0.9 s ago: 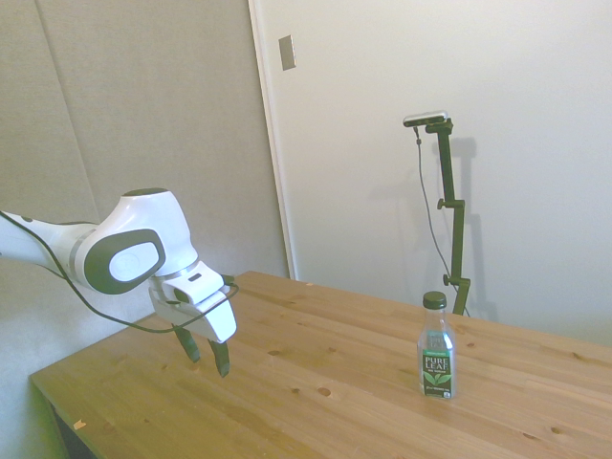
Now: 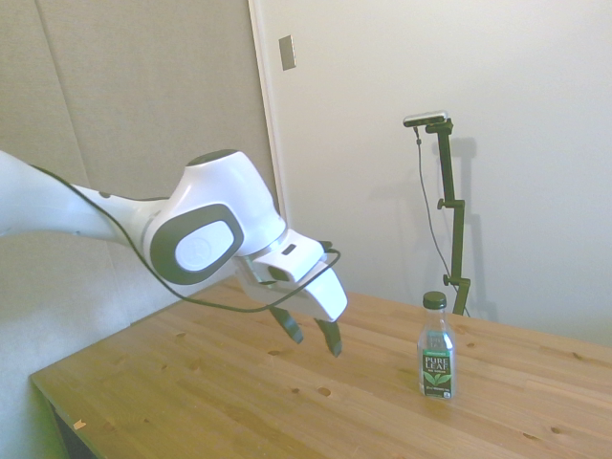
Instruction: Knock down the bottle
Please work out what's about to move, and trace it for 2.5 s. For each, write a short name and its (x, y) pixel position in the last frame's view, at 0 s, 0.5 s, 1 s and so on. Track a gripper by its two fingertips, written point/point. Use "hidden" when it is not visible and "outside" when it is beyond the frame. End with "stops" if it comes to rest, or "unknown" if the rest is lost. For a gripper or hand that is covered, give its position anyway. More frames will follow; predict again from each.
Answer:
robot gripper: (298, 341)/(337, 356) (335, 342)/(372, 353) (372, 342)/(408, 351) (408, 342)/(433, 348) (432, 334)/(442, 336) (436, 321)/(440, 322)

